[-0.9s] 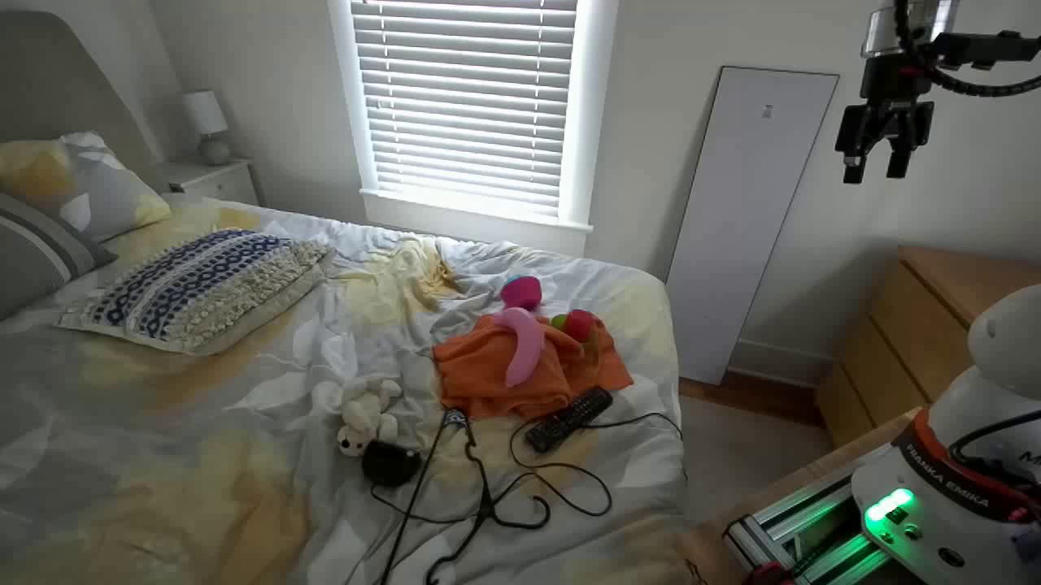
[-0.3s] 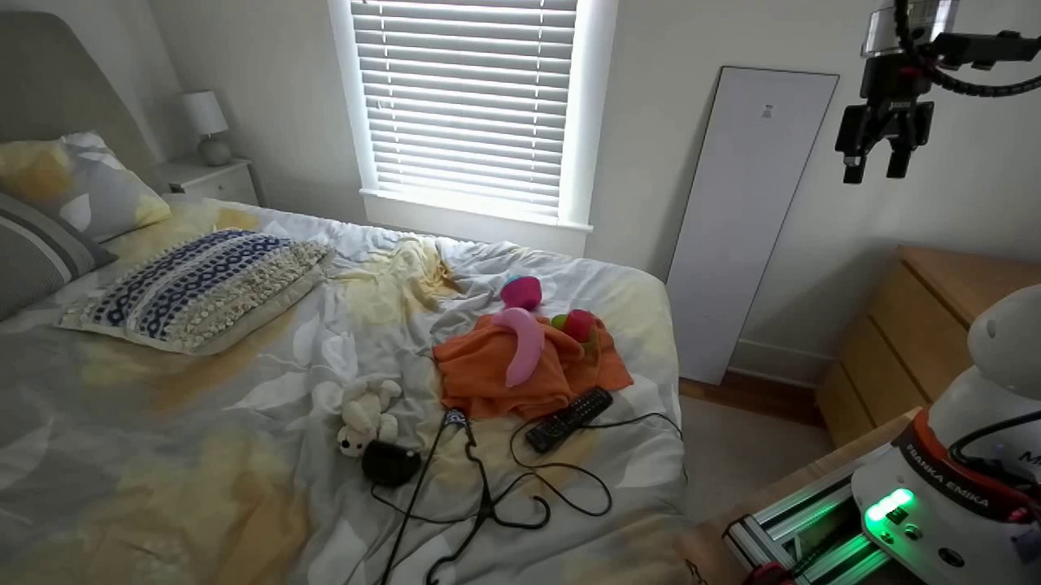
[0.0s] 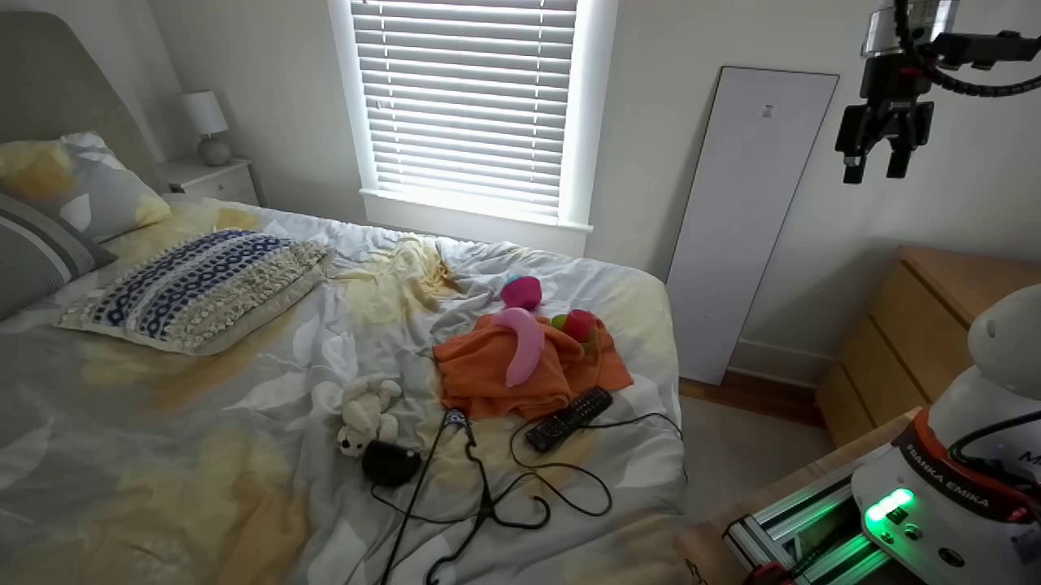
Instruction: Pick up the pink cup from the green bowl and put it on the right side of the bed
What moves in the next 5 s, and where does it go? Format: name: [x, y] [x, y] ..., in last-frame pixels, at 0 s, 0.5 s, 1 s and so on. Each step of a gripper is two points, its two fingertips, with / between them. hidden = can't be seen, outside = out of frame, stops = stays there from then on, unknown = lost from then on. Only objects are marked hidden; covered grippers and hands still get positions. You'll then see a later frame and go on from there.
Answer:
gripper: [895, 177]/[855, 184] [852, 175]/[816, 185] [738, 176]/[708, 185] [662, 220]/[637, 229] [644, 245]/[623, 258] [637, 248]/[617, 260] [609, 288]/[593, 299] [593, 303]/[577, 314] [588, 306]/[572, 316] [584, 317]/[572, 323] [582, 299]/[570, 305]

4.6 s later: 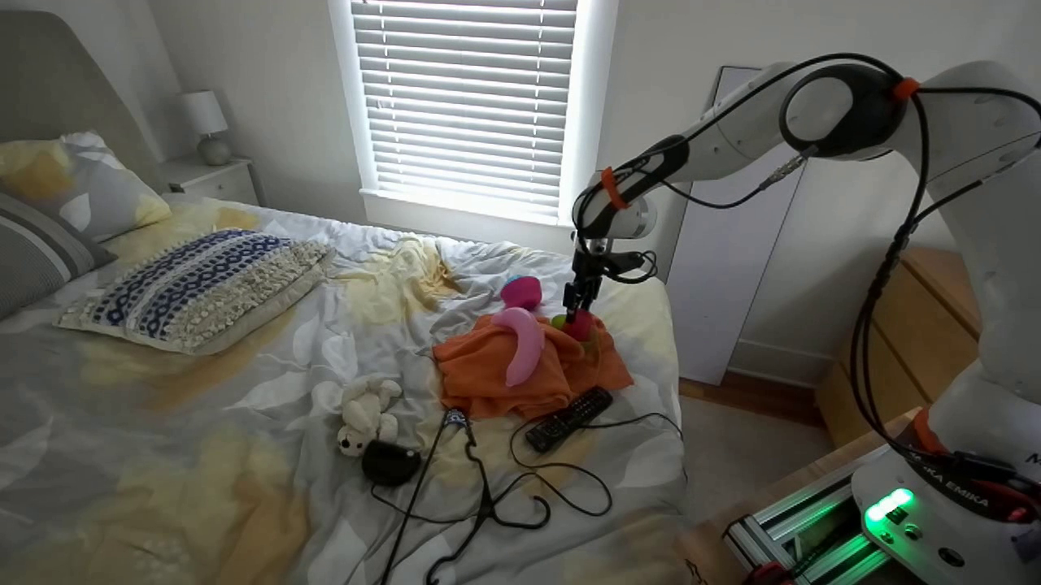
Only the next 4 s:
pink cup: [579, 327] [580, 302] [582, 277] [578, 270] [570, 276] [572, 283] [584, 290] stops
gripper: [583, 316]/[572, 323] [583, 290]/[571, 295] [591, 257]/[579, 259] [591, 262]/[581, 261] [581, 268]/[573, 265] [584, 281]/[576, 278] [621, 275]/[607, 274] [617, 245]/[597, 250] [623, 228]/[597, 236]

